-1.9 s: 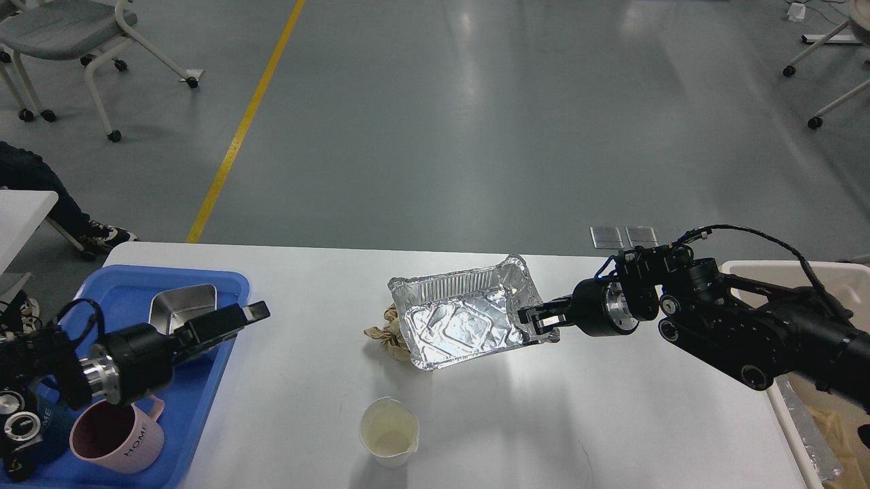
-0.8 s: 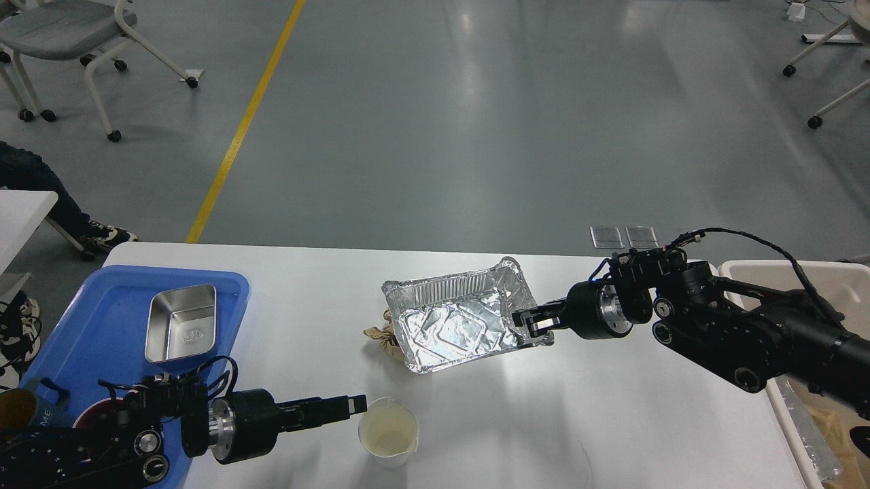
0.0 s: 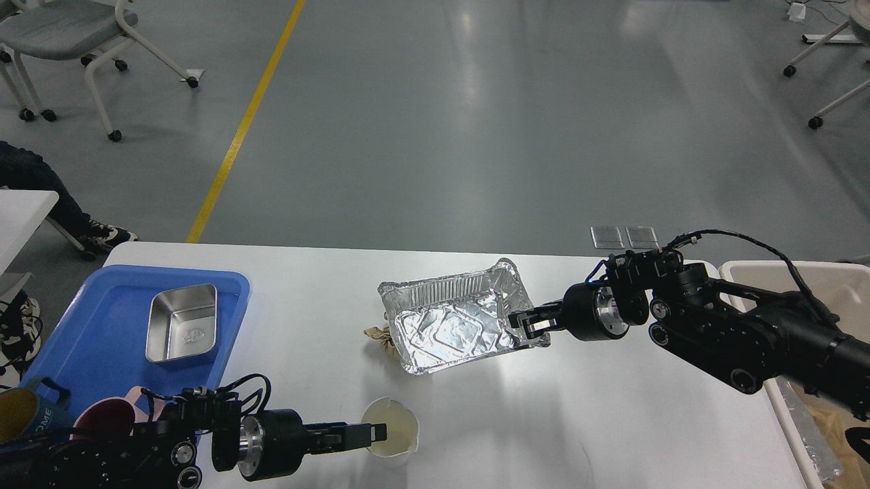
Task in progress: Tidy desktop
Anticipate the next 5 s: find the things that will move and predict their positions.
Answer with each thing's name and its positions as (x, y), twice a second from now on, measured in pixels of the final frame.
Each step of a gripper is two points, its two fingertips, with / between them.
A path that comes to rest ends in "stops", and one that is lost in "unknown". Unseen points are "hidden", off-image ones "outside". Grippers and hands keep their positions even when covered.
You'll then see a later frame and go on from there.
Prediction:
white paper cup: (390, 432) (397, 452) (339, 400) (297, 317) (355, 273) (440, 290) (452, 305) (473, 306) (485, 309) stops
robot's left gripper: (382, 427)/(373, 427) (375, 437)/(375, 437) (319, 386)/(319, 386) (272, 299)/(271, 299) (338, 252)/(336, 251) (426, 270)/(424, 269) (442, 287)/(437, 284) (465, 280)/(429, 261) (437, 207)/(397, 202) (295, 185)/(254, 191) (118, 240)/(74, 262)

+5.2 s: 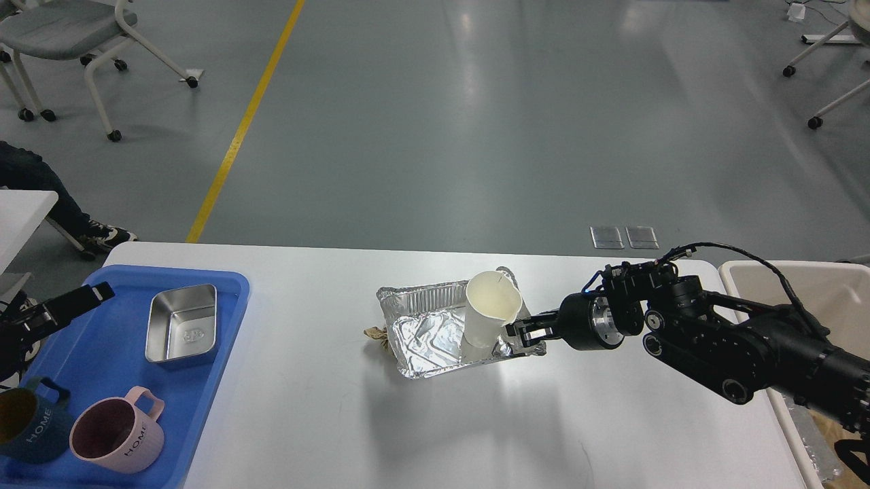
aluminum foil tray: (457, 326) (463, 319) (471, 310) (476, 305) stops
white paper cup: (491, 314) (500, 307) (509, 299) (511, 294) stops
crumpled brown paper: (400, 336) (400, 336) (400, 336) (400, 336) (400, 336) (400, 336) (401, 336) (405, 336) (411, 340) (405, 336) (363, 316)
robot's left gripper: (109, 279)/(65, 302) (147, 285)/(107, 307) (265, 291)/(229, 305) (354, 311)/(317, 322) (395, 342)/(356, 345) (374, 325)/(334, 325) (399, 319)/(359, 315) (408, 327)/(370, 322) (407, 333)/(393, 331) (408, 340)/(408, 340) (360, 319)/(360, 319)
robot's right gripper: (503, 327)/(503, 327) (502, 326)/(502, 326) (511, 318)/(511, 318) (521, 311)/(521, 311) stops

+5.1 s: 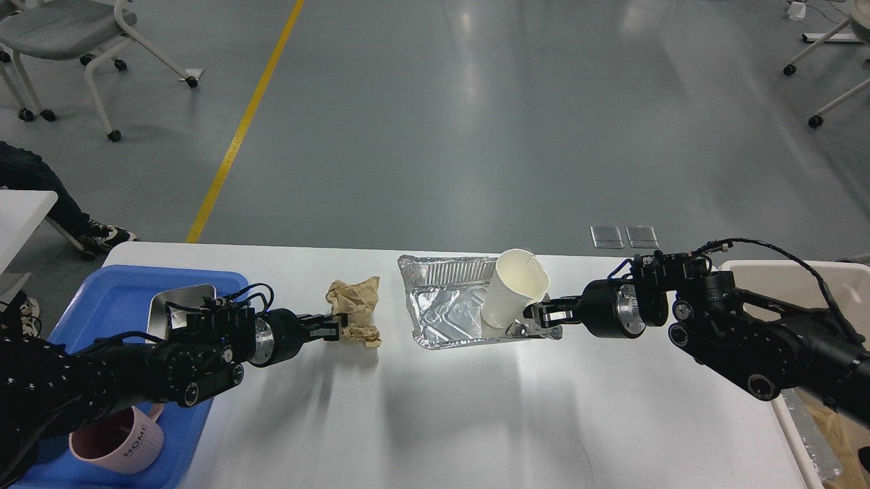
aluminum foil tray: (474, 300) (476, 301) (475, 303) (475, 305) (478, 305) (480, 302) (484, 296) (522, 283) (635, 262) (767, 272) (855, 305)
white paper cup: (514, 289) (516, 290) (516, 293) (514, 294) (516, 295) (518, 294) (523, 289) (563, 278) (678, 263) (810, 285) hidden
crumpled brown paper: (353, 311) (321, 274) (298, 254) (327, 248) (415, 258) (461, 282) (465, 293) (502, 281) (615, 253) (757, 259) (851, 293)
robot's left gripper: (343, 315)/(343, 315) (312, 269)/(312, 269) (260, 259)/(259, 259) (293, 245)/(292, 245) (405, 271)/(404, 271) (459, 283)/(448, 280) (462, 281)/(420, 272) (417, 136)/(389, 169) (320, 137)/(336, 185) (222, 181)/(264, 221) (197, 189)/(249, 222)
robot's right gripper: (519, 308)/(519, 308) (520, 310)/(520, 310) (520, 310)/(520, 310) (520, 311)/(520, 311) (520, 311)/(520, 311) (523, 310)/(523, 310) (524, 307)/(524, 307) (543, 299)/(543, 299) (667, 282)/(667, 282) (817, 312)/(817, 312) outside

